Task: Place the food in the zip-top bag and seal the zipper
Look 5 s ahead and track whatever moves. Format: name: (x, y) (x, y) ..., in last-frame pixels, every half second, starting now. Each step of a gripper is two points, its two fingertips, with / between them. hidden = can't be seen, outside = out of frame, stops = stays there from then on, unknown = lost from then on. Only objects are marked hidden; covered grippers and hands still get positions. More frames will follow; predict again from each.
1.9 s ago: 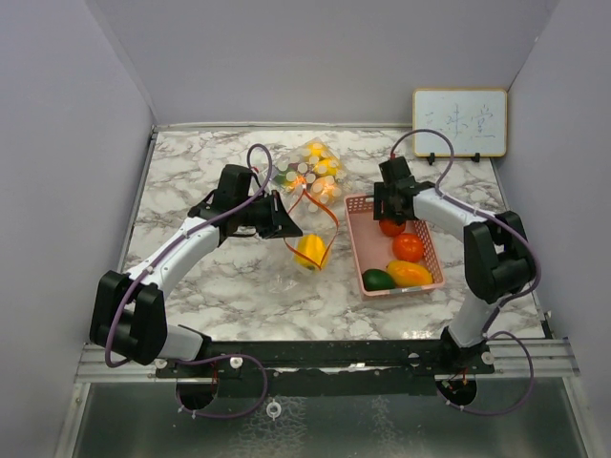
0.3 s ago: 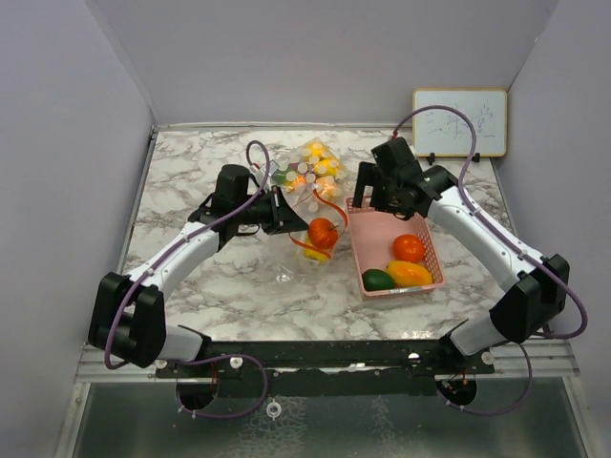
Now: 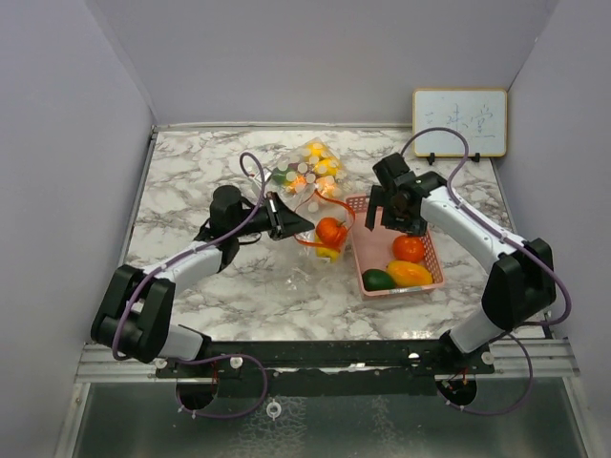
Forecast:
clear zip-top bag with orange zipper: (317, 240) (318, 232) (314, 227) (304, 225) stops
yellow bell pepper: (328, 247) (320, 256) (311, 261) (303, 257) (299, 256) stops
ribbed red-orange tomato: (330, 231) (323, 233) (317, 233) (310, 229) (307, 228) (307, 229) (306, 230) (306, 230) hidden hidden hidden
smooth red-orange tomato: (408, 248) (408, 248) (408, 248) (408, 248) (408, 248) (406, 248) (401, 244) (376, 213) (332, 190) (314, 218) (309, 228)
robot's left gripper: (314, 224)/(314, 224) (318, 208)/(318, 208) (316, 213)/(316, 213) (291, 204)/(291, 204) (289, 224)/(289, 224) (291, 221)/(291, 221) (292, 220)/(292, 220) (292, 221)/(292, 221) (293, 220)/(293, 220) stops
robot's right gripper: (373, 227)/(408, 234) (356, 192)/(385, 196) (338, 199)/(359, 201) (355, 197)/(373, 197) (362, 199)/(397, 204) (385, 241)/(420, 246) (387, 245)/(417, 247) (361, 205)/(391, 208) (284, 208)/(304, 204) (291, 204)/(321, 201) (340, 203)/(377, 207)

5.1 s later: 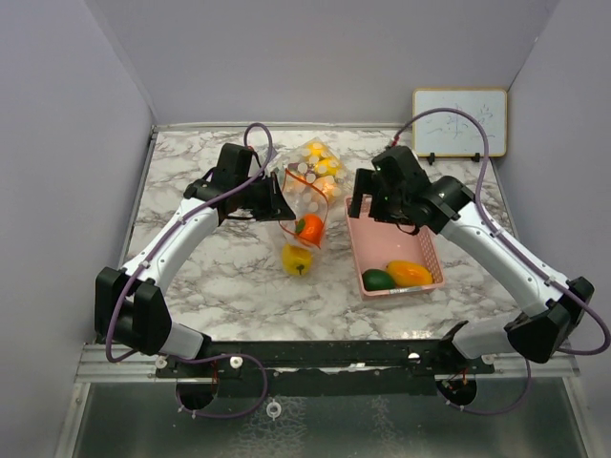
yellow bell pepper: (297, 260) (297, 260) (297, 260) (297, 260) (297, 260) (297, 260) (297, 260) (297, 260) (298, 263) (310, 259) (316, 251)
ribbed red-orange tomato: hidden hidden hidden hidden hidden hidden hidden hidden (291, 235) (295, 233) (301, 227)
yellow-orange mango: (410, 274) (409, 274) (402, 270) (397, 267) (396, 269) (387, 251) (350, 215) (301, 207) (313, 206) (295, 213) (298, 207)
dark green avocado: (378, 280) (378, 280) (378, 280) (378, 280) (377, 280) (373, 280) (375, 279) (391, 281) stops
robot's left gripper: (295, 217)/(295, 217) (297, 217)/(297, 217) (297, 218)/(297, 218) (297, 219)/(297, 219) (297, 219)/(297, 219) (296, 220)/(296, 220) (296, 220)/(296, 220) (295, 220)/(295, 220) (302, 214)/(302, 214) (309, 193)/(309, 193) (297, 227)/(297, 227)
robot's right gripper: (351, 210)/(387, 215) (392, 263)/(428, 267) (383, 265)/(417, 264) (365, 232)/(398, 235) (377, 262)/(411, 261) (379, 266)/(397, 265) (332, 184)/(350, 184) (282, 192)/(300, 192) (295, 188)/(328, 187) (330, 166)/(369, 166) (371, 250)/(409, 250)

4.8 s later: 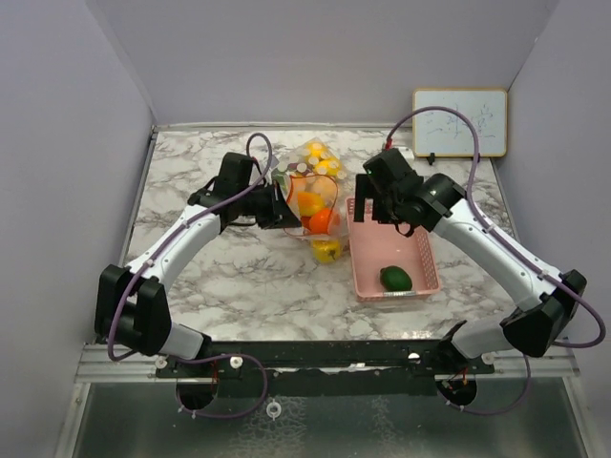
clear zip-top bag with orange zipper: (314, 219) (296, 219) (296, 225) (298, 231) (299, 232) (298, 231) (299, 231) (301, 230) (304, 233) (304, 238) (305, 242)
yellow bell pepper: (326, 249) (301, 255) (302, 263) (303, 264) (303, 265) (304, 267) (305, 268) (305, 268) (302, 270) (301, 275) (301, 278)
ribbed red-orange tomato: (313, 222) (281, 233) (280, 241) (281, 245) (281, 246) (282, 247) (284, 246) (286, 244) (290, 243) (295, 245) (298, 247)
smooth red-orange tomato: (324, 221) (306, 234) (308, 240) (308, 240) (308, 240) (310, 243) (312, 244) (314, 245) (315, 250) (316, 254) (318, 258)
yellow-orange mango: (309, 204) (281, 212) (284, 217) (288, 220) (288, 220) (285, 224) (286, 224) (290, 223) (300, 222) (304, 225) (307, 228)
dark green avocado: (395, 279) (394, 279) (390, 277) (345, 209) (318, 202) (310, 218) (311, 222) (313, 224) (309, 230) (313, 235) (317, 240)
robot's left gripper: (301, 223)/(301, 223) (299, 201)/(299, 201) (299, 213)/(299, 213) (299, 226)/(299, 226) (299, 224)/(299, 224) (300, 220)/(300, 220) (301, 218)/(301, 218) (299, 218)/(306, 219) (255, 187)/(280, 211) (241, 174)/(263, 193) (297, 173)/(307, 200)
robot's right gripper: (359, 212)/(398, 214) (377, 280)/(413, 279) (376, 281)/(401, 280) (334, 204)/(357, 204) (295, 203)/(317, 201) (300, 189)/(331, 185) (297, 186)/(322, 179) (309, 189)/(310, 188) (318, 203)/(319, 202) (321, 222)/(322, 221) (320, 226)/(320, 225)

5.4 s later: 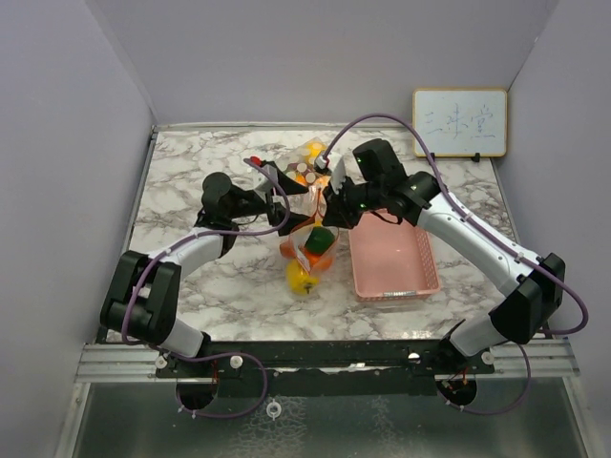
clear zip-top bag with orange zipper: (309, 242) (324, 249) (325, 246) (325, 246) (323, 249) (325, 247) (325, 245) (324, 244) (324, 243) (323, 243) (314, 227)
yellow bell pepper: (302, 277) (310, 277) (310, 277) (310, 277) (308, 279) (315, 273) (319, 270) (322, 271) (323, 272) (323, 271) (319, 253)
smooth red-orange tomato: (320, 258) (327, 260) (327, 260) (327, 260) (323, 262) (328, 258) (331, 256) (332, 256) (332, 257) (332, 255) (325, 237)
yellow-orange mango: (307, 233) (308, 233) (308, 233) (308, 233) (307, 232) (309, 227) (306, 226) (302, 229) (301, 230) (300, 229) (291, 215)
dark green avocado: (320, 240) (331, 239) (331, 239) (331, 239) (333, 243) (335, 241) (335, 240) (334, 239) (334, 239) (334, 237) (324, 222)
robot's left gripper: (310, 190)/(315, 219) (311, 207)/(316, 234) (310, 208)/(315, 235) (310, 211)/(314, 237) (310, 194)/(316, 219) (302, 182)/(310, 204) (315, 191)/(316, 212) (321, 199)/(321, 199) (320, 202)/(320, 202) (321, 201)/(321, 201) (303, 181)/(303, 181)
robot's right gripper: (322, 223)/(323, 221) (322, 203)/(345, 185) (343, 180)/(366, 174) (332, 190)/(343, 186) (332, 193)/(333, 193) (333, 198)/(333, 198) (324, 199)/(324, 198) (321, 200)/(321, 199) (319, 193)/(321, 186) (316, 192)/(318, 188) (324, 192)/(325, 191)

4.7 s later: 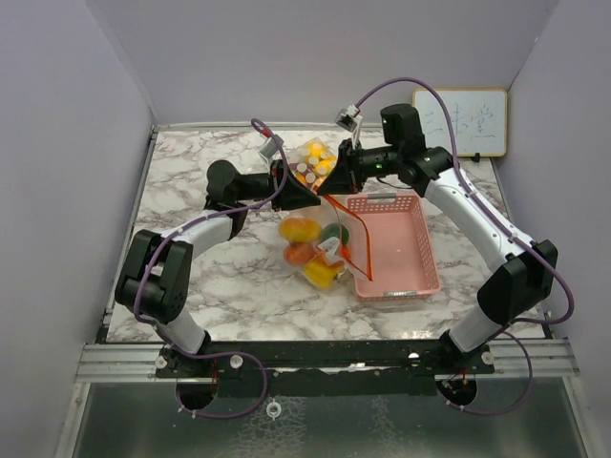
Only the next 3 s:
clear zip-top bag with orange zipper: (323, 242) (307, 216) (290, 220) (285, 210) (263, 203) stops
yellow bell pepper: (323, 271) (316, 240) (293, 255) (288, 244) (275, 233) stops
ribbed red-orange tomato: (299, 252) (291, 226) (270, 236) (265, 231) (250, 223) stops
smooth red-orange tomato: (332, 255) (320, 225) (300, 237) (294, 224) (276, 209) stops
yellow-orange mango: (300, 229) (285, 205) (265, 214) (257, 212) (237, 209) stops
dark green avocado: (334, 236) (317, 212) (296, 221) (289, 209) (262, 196) stops
robot's left gripper: (320, 199)/(320, 199) (288, 174)/(288, 174) (268, 169)/(268, 169) (260, 164)/(260, 164) (200, 154)/(226, 141) (160, 184)/(188, 162) unknown
robot's right gripper: (318, 191)/(318, 190) (330, 201)/(331, 200) (350, 221)/(351, 220) (347, 217)/(372, 204) (344, 203)/(373, 192) (341, 197)/(371, 188) unknown

